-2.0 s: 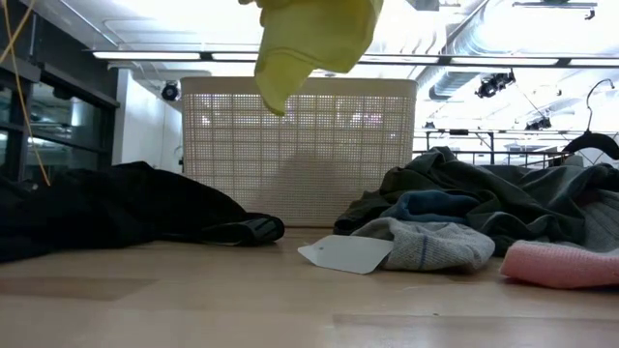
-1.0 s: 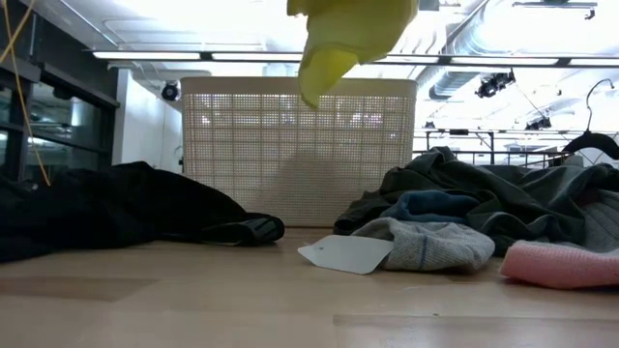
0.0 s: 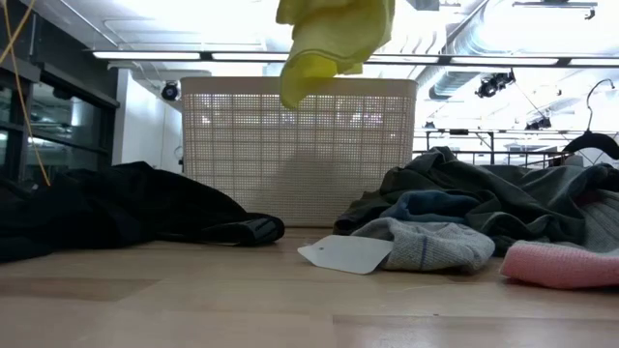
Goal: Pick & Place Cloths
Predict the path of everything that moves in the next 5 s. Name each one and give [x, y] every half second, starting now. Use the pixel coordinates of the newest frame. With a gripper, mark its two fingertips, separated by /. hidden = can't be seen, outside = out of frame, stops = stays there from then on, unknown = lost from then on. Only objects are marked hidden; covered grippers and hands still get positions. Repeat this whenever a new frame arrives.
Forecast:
yellow cloth: [335, 39] [326, 43] [337, 56] [331, 95] [312, 120] [300, 136] [292, 146] [284, 156] stops
robot's left gripper: outside [185, 24]/[183, 20] [188, 23]/[184, 11] [195, 10]/outside [195, 9]/outside [193, 12]/outside [192, 18]/[187, 4] [188, 19]/[182, 5] [171, 66]/[168, 55] [150, 110]/[145, 95] [148, 159]/[153, 150]
robot's right gripper: outside outside [349, 25]/[352, 30] [339, 69]/[342, 73] [320, 108]/[323, 111] [319, 111]/[328, 120] [321, 77]/[329, 91] [341, 7]/[343, 31] outside/[374, 10] outside outside

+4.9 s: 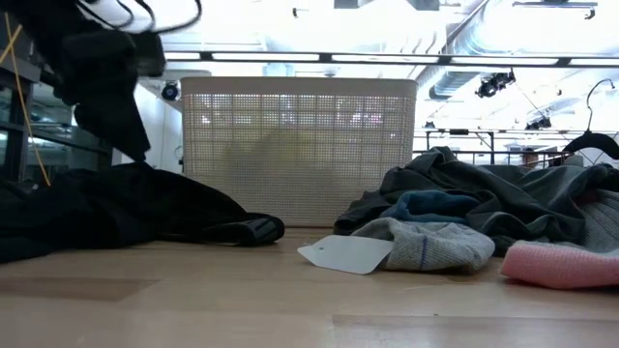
robot's left gripper: [145, 157]/[149, 149] [134, 174]/[140, 169] [116, 181]/[121, 173] [70, 180]/[53, 180] [92, 181]/[73, 167] [43, 163]/[22, 157] [38, 189]/[8, 189] [79, 191]/[62, 192] [64, 202]/[44, 208] [81, 213]/[59, 219] [64, 216]/[51, 218]

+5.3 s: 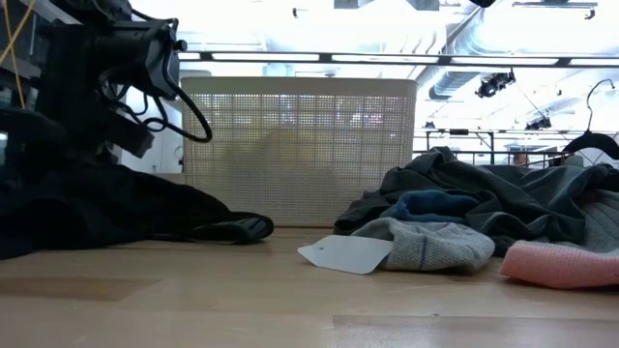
black garment: [108, 210] [97, 189] [150, 146] [202, 102] [235, 75] [239, 75] [242, 84] [276, 96] [284, 97] [316, 103] [351, 97]
robot's left gripper: [46, 217]/[44, 217] [68, 111]/[68, 111] outside outside outside outside outside outside outside outside outside

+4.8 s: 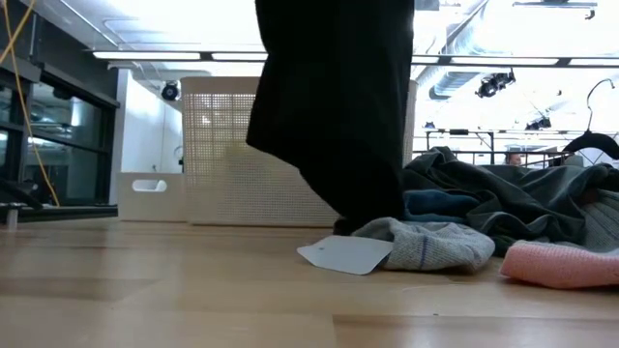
black garment: [337, 101] [374, 91] [414, 81] [455, 70] [496, 60] [485, 83] [474, 107] [462, 130] [462, 144] [471, 159] [469, 178]
robot's right gripper: outside outside outside outside outside outside [469, 20]/[469, 20] [442, 76]/[442, 76] [450, 116]/[450, 116] [469, 130]/[470, 130] [461, 131]/[469, 129]

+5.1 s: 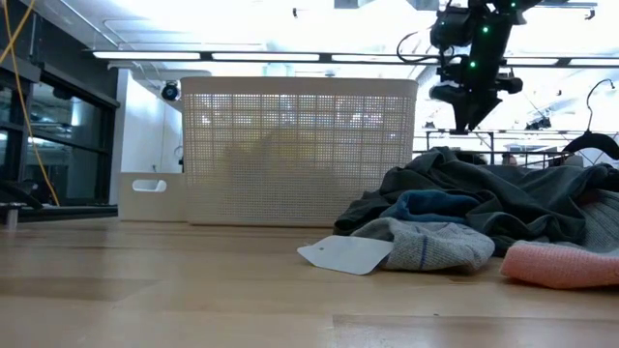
dark gray Puma boxer shorts: [484, 199] [484, 199] [484, 199] [484, 199] [484, 199] [484, 199] [483, 200] [483, 202] [482, 201] [474, 189] [475, 153]
robot's left gripper: outside outside outside outside [191, 19]/outside [183, 55]/[159, 18] stops
robot's right gripper: [460, 131]/[471, 128] [444, 102]/[460, 112] [481, 118]/[492, 129] [496, 106]/[491, 117] [506, 167]/[485, 154] [492, 177]/[474, 157] [491, 198]/[472, 178] [485, 196]/[476, 186] [486, 192]/[486, 192] [469, 127]/[469, 127] [456, 26]/[456, 26]

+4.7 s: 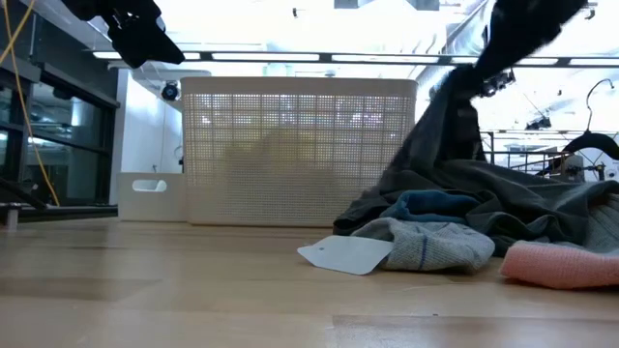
dark gray Puma boxer shorts: [469, 178] [479, 136] [481, 105] [475, 96] [468, 97] [491, 99] [507, 104] [502, 105] [464, 102] [386, 96] [321, 81]
robot's left gripper: [181, 59]/[157, 20] [181, 59]/[157, 20] [202, 34]/outside [228, 43]/[218, 2] [313, 24]/outside outside outside outside outside outside outside
robot's right gripper: [463, 86]/[463, 86] outside outside outside outside outside outside outside outside outside outside

